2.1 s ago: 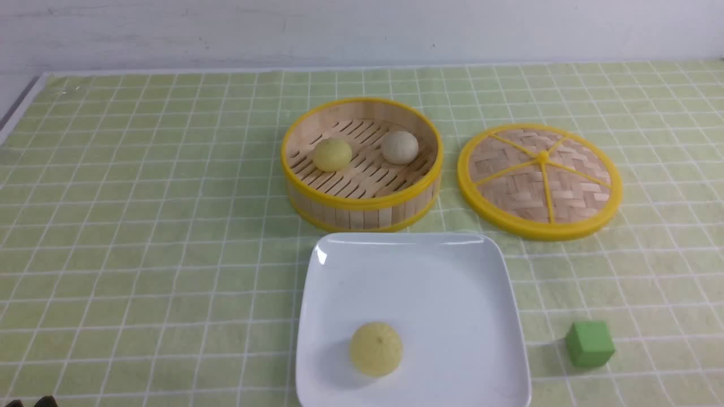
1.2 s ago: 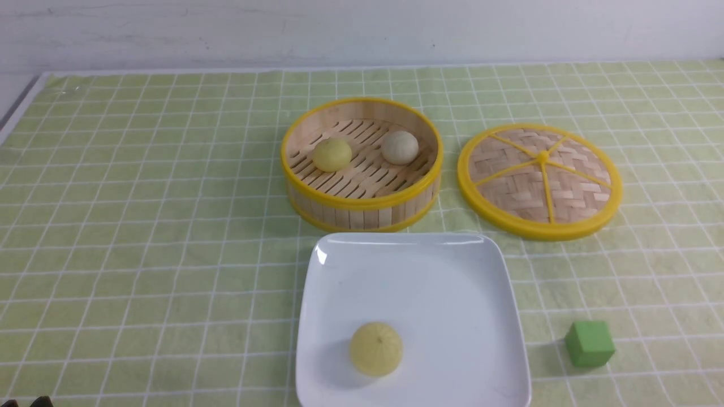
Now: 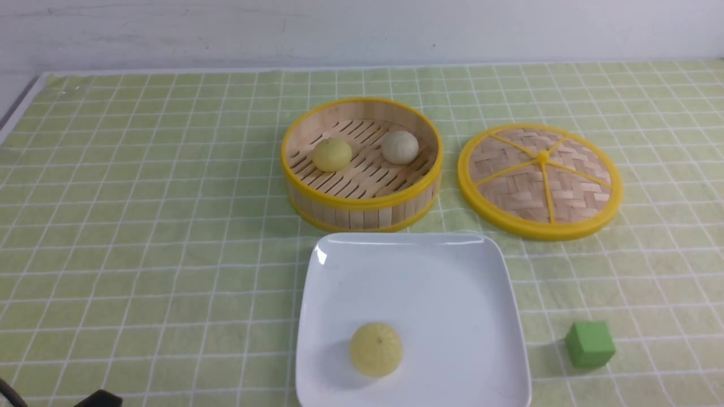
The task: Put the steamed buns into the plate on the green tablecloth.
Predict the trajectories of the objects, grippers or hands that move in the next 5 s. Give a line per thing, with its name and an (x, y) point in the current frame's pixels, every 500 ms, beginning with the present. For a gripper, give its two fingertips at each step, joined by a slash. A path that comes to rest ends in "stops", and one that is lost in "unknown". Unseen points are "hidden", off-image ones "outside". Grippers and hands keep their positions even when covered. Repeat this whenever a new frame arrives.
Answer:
white steamed bun: (399, 147) (399, 147) (399, 147) (399, 147) (399, 147) (408, 136) (425, 115) (443, 195) (451, 305) (458, 306) (461, 308)
robot's left gripper: outside/(107, 402) (41, 352)/(41, 352) (99, 404)/(100, 404) (110, 379)/(114, 378) (104, 351)/(132, 343) (114, 344)/(142, 335) (112, 345)/(140, 336) (110, 346)/(138, 338) (110, 346)/(138, 338) (138, 272)/(142, 271) (234, 173)/(237, 173)
robot's right gripper: outside outside (645, 345)/(646, 345) (510, 231)/(513, 231) (405, 139)/(424, 132) (392, 135)/(414, 126) (400, 112)/(402, 111) (435, 221)/(437, 221) (429, 278)/(457, 272) (565, 201)/(578, 198) (676, 350)/(676, 350)

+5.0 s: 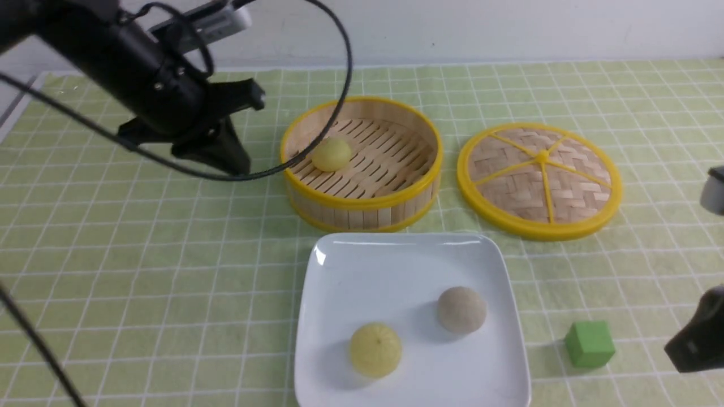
yellow steamed bun: (331, 154) (331, 154) (335, 153) (324, 93) (371, 272) (364, 274) (357, 275) stops
robot's left gripper: (242, 170)/(247, 168) (300, 132)/(330, 131) (320, 152)/(332, 151) (323, 77)/(324, 77) (368, 253)/(375, 254) (358, 240)/(400, 245) (342, 188)/(353, 190) (347, 189)/(347, 189) (338, 188)/(338, 189) (300, 139)/(300, 140) (239, 157)/(240, 157)
robot's right gripper: (677, 356)/(677, 356) (655, 351)/(655, 351) (649, 347)/(651, 347) (651, 354)/(653, 353) (648, 355)/(651, 353) (666, 367)/(670, 365) outside outside outside outside outside

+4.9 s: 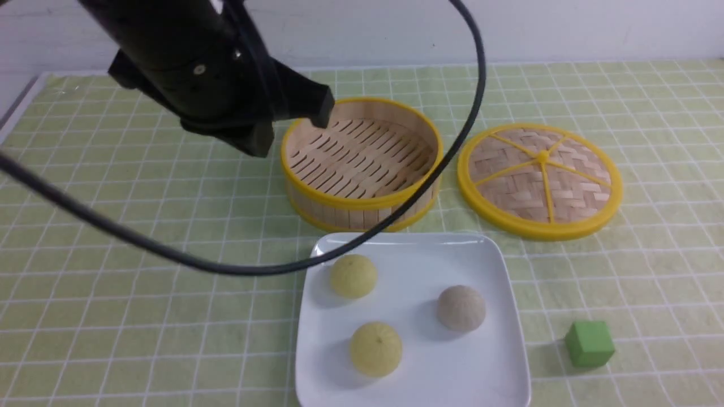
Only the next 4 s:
robot's left gripper: (258, 143)/(259, 143) (97, 291)/(99, 292) (12, 377)/(15, 377) (94, 372)/(95, 372) (153, 316)/(155, 317) (97, 354)/(101, 354) outside stops

